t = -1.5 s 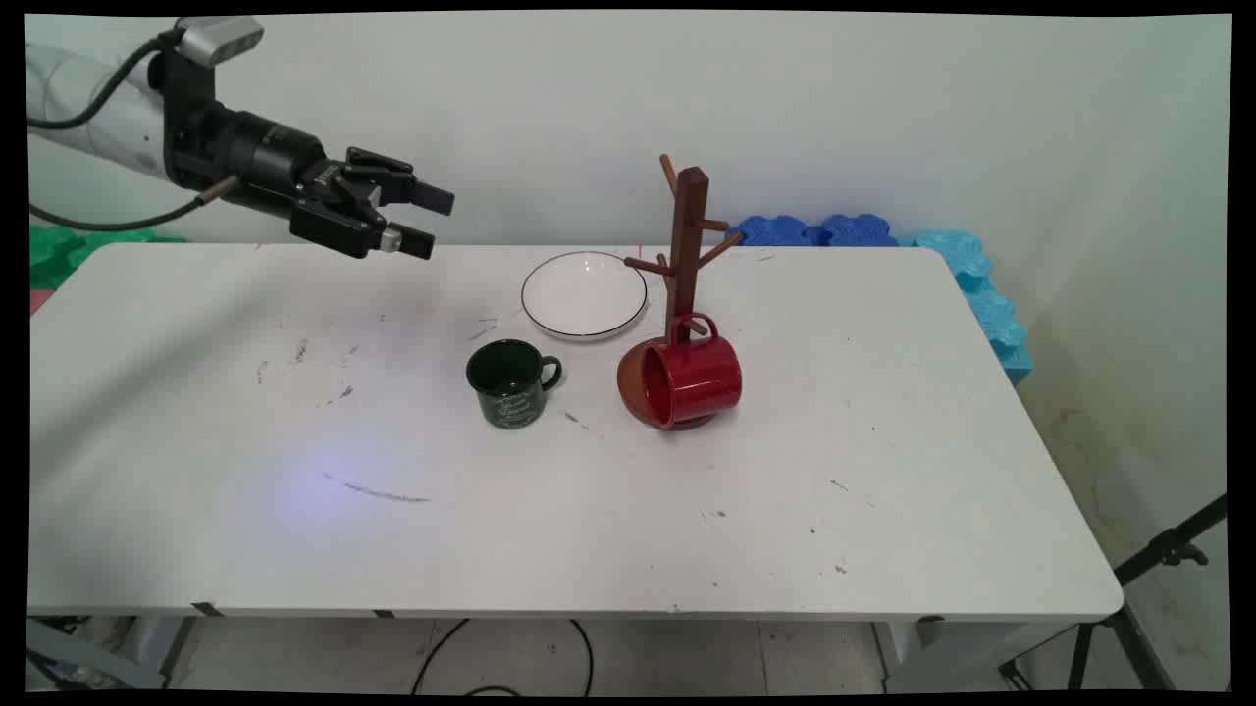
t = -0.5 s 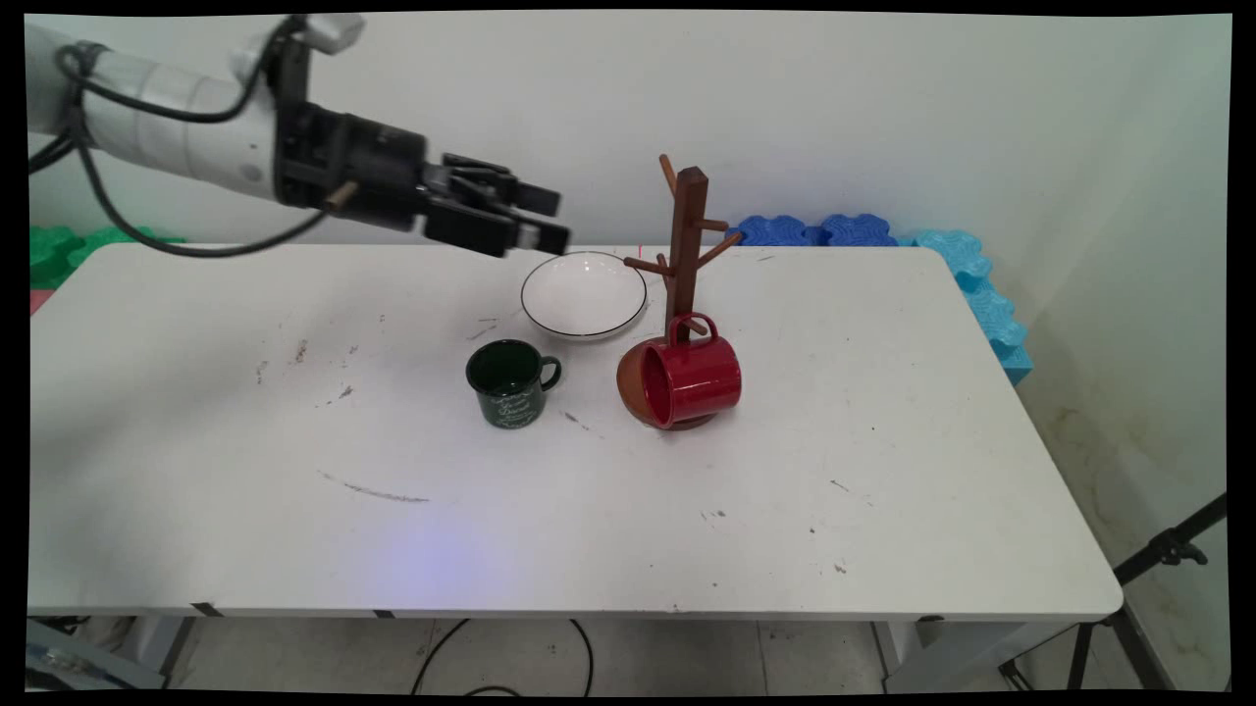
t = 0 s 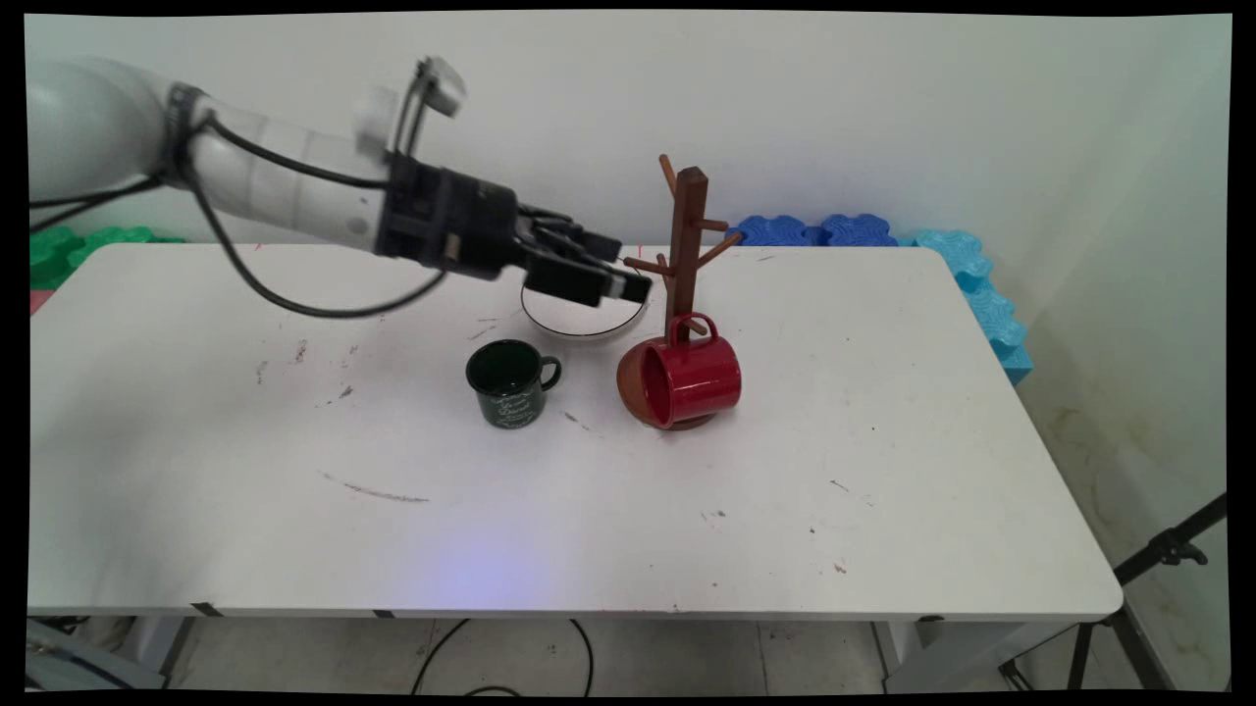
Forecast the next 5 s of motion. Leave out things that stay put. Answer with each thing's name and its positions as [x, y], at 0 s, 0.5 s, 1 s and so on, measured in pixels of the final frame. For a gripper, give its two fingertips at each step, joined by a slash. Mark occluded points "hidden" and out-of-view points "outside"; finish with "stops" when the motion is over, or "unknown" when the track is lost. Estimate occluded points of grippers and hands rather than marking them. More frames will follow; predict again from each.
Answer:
red mug: [691, 375] [691, 375] [691, 375] [691, 375] [691, 375] [691, 375] [691, 373] [692, 371] [693, 367] [699, 358] [707, 355]
black robot gripper: [650, 290]/[620, 249] [662, 327]/[631, 286] [674, 364]/[641, 323] [683, 391]/[651, 352] [691, 406]/[659, 367] [699, 421]/[668, 381] [702, 417]/[677, 387] [703, 409]/[688, 390] [704, 400]/[697, 392] [708, 392]/[700, 384] [715, 390]/[707, 382]

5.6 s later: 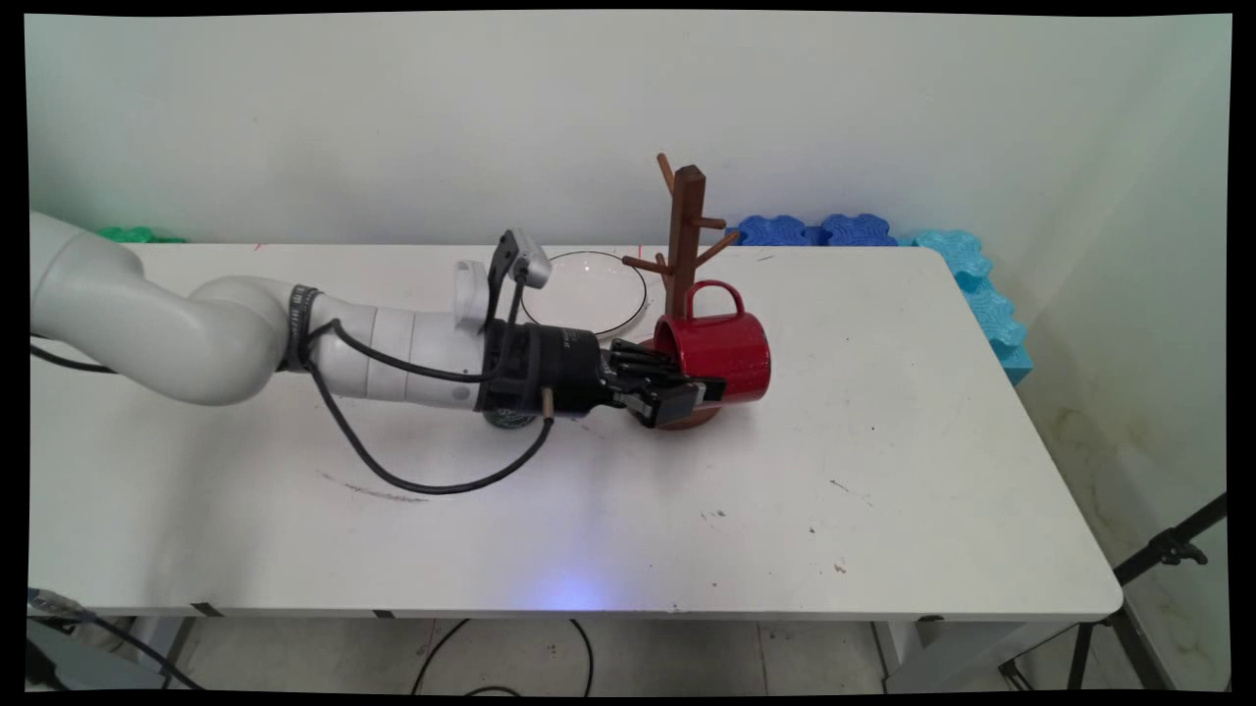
red mug: [714, 353] [707, 350] [677, 329] [641, 328] [605, 327] [569, 327] [536, 353] [503, 378] [488, 405] [492, 427] [498, 439]
black robot gripper: [722, 390]/[714, 382] [712, 389]/[704, 381] [679, 373]/[673, 365] [637, 372]/[633, 364] [595, 371]/[593, 363] [553, 372]/[553, 364] [515, 394]/[517, 386] [478, 416]/[481, 408] [463, 440]/[467, 432] [471, 461]/[475, 453] [480, 471]/[483, 463]

